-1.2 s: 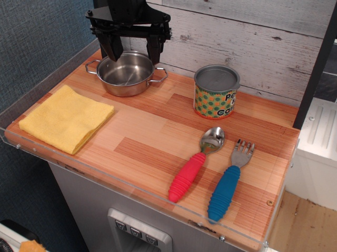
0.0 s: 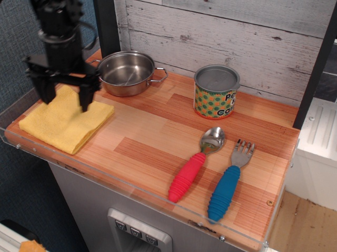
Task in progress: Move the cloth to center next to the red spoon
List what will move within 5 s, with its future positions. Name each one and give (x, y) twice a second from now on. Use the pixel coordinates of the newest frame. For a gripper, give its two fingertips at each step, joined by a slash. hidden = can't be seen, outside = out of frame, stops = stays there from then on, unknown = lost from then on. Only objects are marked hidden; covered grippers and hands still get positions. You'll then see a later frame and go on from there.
yellow folded cloth: (67, 119) (67, 119) (68, 119) (79, 122) (99, 129) (120, 137) (132, 141) (137, 143) (140, 144) (141, 146) (136, 144)
black robot gripper: (47, 103)/(84, 111) (42, 115)/(56, 119) (50, 120)/(57, 122) (64, 125)/(70, 127) (83, 132)/(90, 133) (104, 139)/(110, 140) (116, 144)/(123, 145) (121, 146)/(128, 147) (121, 146)/(133, 148) (113, 145)/(137, 149) (105, 132)/(141, 137)

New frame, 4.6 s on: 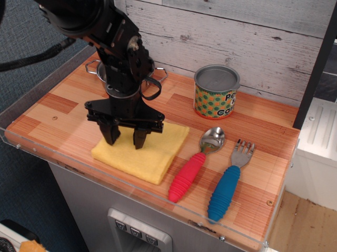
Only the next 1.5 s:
yellow folded cloth: (142, 146) (134, 143) stops
black robot gripper: (111, 144)/(138, 149) (103, 130)/(141, 135) (116, 121)/(158, 128) (147, 117)/(191, 127)

